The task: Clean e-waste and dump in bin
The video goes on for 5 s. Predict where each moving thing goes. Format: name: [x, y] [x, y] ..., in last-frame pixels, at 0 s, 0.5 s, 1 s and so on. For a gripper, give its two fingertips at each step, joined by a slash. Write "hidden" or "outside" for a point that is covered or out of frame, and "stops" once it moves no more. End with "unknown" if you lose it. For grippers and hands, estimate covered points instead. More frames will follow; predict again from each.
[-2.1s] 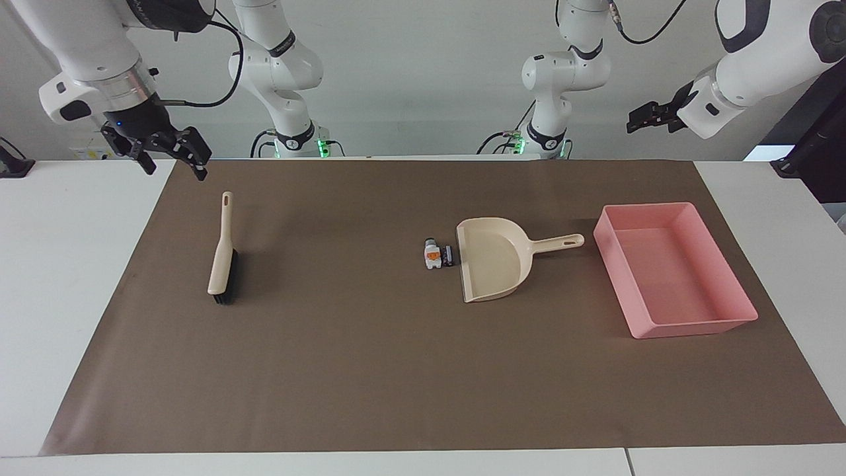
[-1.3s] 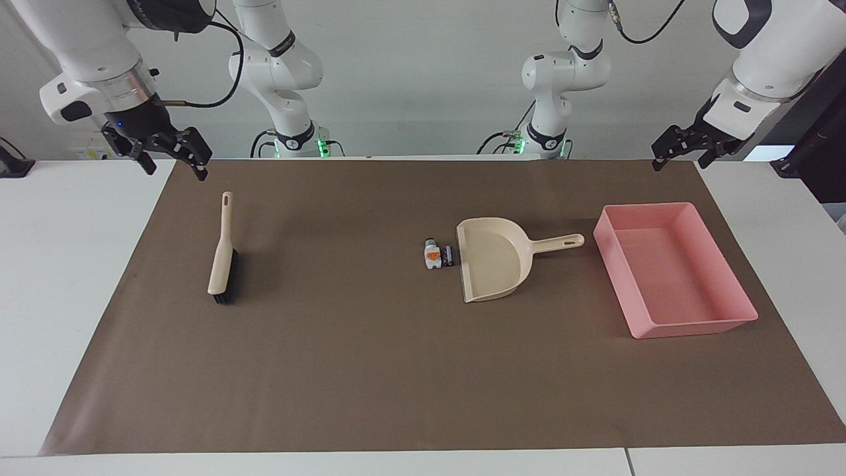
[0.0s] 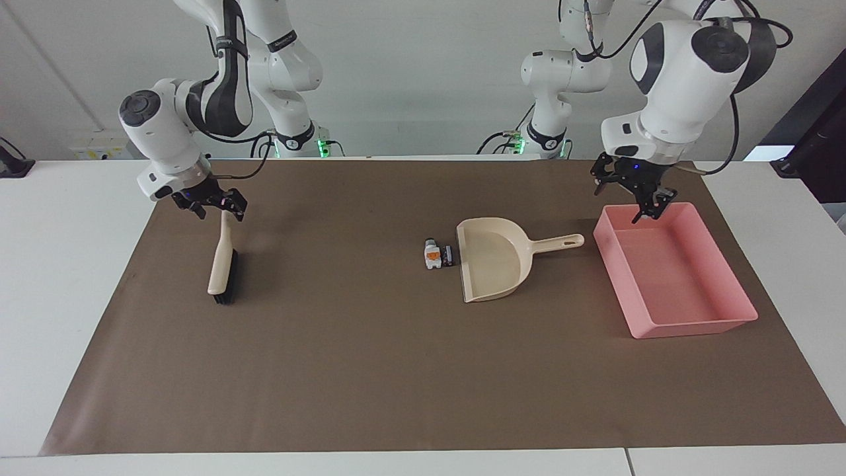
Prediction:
beige hand brush: [223, 254] [223, 254] [223, 254] [222, 254] [218, 255] [232, 254] [290, 247] [363, 247] [412, 243] [457, 233] [470, 221]
grey switch with orange and green parts: [432, 254] [432, 254] [432, 254] [432, 254] [432, 254] [432, 254] [432, 254] [432, 254] [440, 252] [473, 243] [499, 238]
small black electronic component: [448, 255] [448, 255] [448, 255] [448, 255] [448, 255] [448, 255] [448, 255] [448, 255] [455, 253] [489, 252] [505, 257]
robot's left gripper: [602, 193]/[637, 218] [563, 217]/[581, 246] [543, 230]/[555, 256] [539, 239]/[548, 258] [542, 246]/[547, 256] [547, 240]/[551, 250] [542, 237]/[545, 247] stops
robot's right gripper: [204, 216]/[239, 218] [214, 221]/[248, 222] [212, 224]/[243, 225] [216, 224]/[242, 225] [225, 226]/[234, 227] [228, 227]/[238, 227] [284, 216]/[294, 216] [357, 219]/[367, 218] [401, 219]/[410, 219] [454, 204]/[463, 202] [465, 196]/[474, 193]

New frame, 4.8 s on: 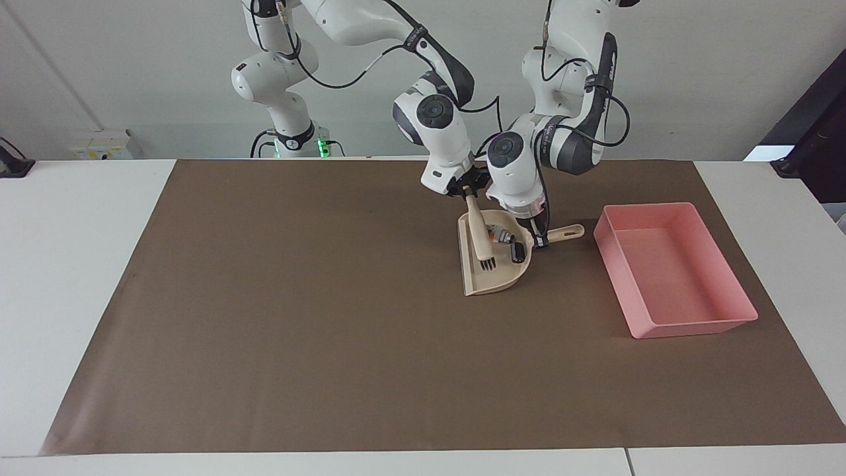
beige hand brush: [478, 226] [458, 216] [352, 232] [260, 246] [217, 254] [221, 257] stops
beige dustpan: [504, 249] [507, 257] [534, 247] [593, 237] [684, 233] [731, 237] [745, 248] [750, 247] [749, 242] [739, 229] [679, 223]
grey switch with orange and green parts: [500, 234] [499, 242] [526, 230] [584, 220] [674, 217] [724, 219] [729, 232] [683, 255] [649, 274] stops
small black electronic component: [518, 253] [493, 260] [538, 252] [607, 245] [698, 243] [744, 245] [735, 255] [669, 265] hidden hidden hidden
robot's left gripper: [541, 237]/[544, 248] [543, 245]/[547, 255] [557, 241]/[562, 251] [640, 227]/[645, 238] [734, 230]/[741, 242] [791, 227]/[797, 239] [802, 229]/[808, 242] [804, 225]/[811, 238] [805, 202]/[812, 215] [809, 180]/[818, 192] [735, 194]/[743, 205]
robot's right gripper: [466, 198]/[475, 196] [445, 186]/[454, 184] [339, 190]/[350, 190] [250, 216]/[260, 216] [221, 226]/[230, 226] [223, 228]/[233, 227] [223, 229]/[234, 228] [177, 230]/[215, 230] [144, 189]/[187, 196] [135, 151]/[178, 162] [154, 158]/[200, 166]

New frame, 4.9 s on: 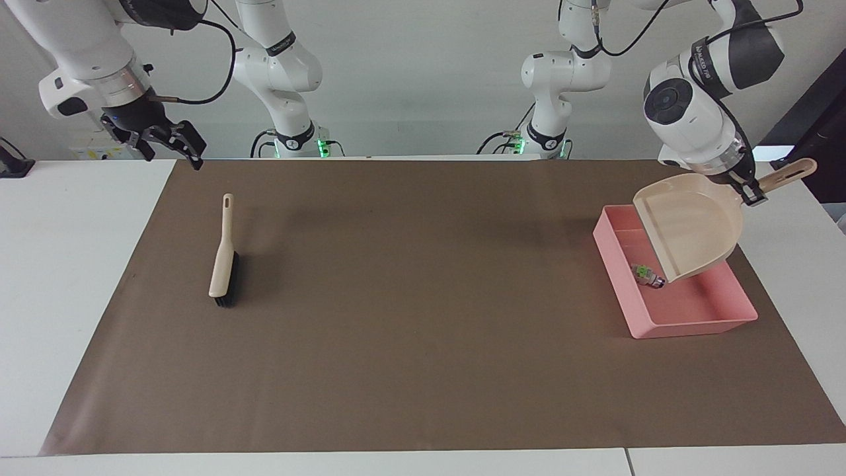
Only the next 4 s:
beige dustpan: [698, 221] [605, 231] [522, 243] [489, 257] stops
robot's left gripper: [755, 188]/[763, 199] [657, 209]/[662, 220] [559, 229]/[563, 240] [527, 244]/[530, 255] [533, 223]/[546, 250] [555, 215]/[590, 226] [614, 216]/[653, 214] [674, 183]/[714, 177] [682, 167]/[725, 161]
robot's right gripper: [151, 158]/[196, 166] [150, 158]/[195, 165] [153, 158]/[199, 165] [167, 158]/[214, 164] stops

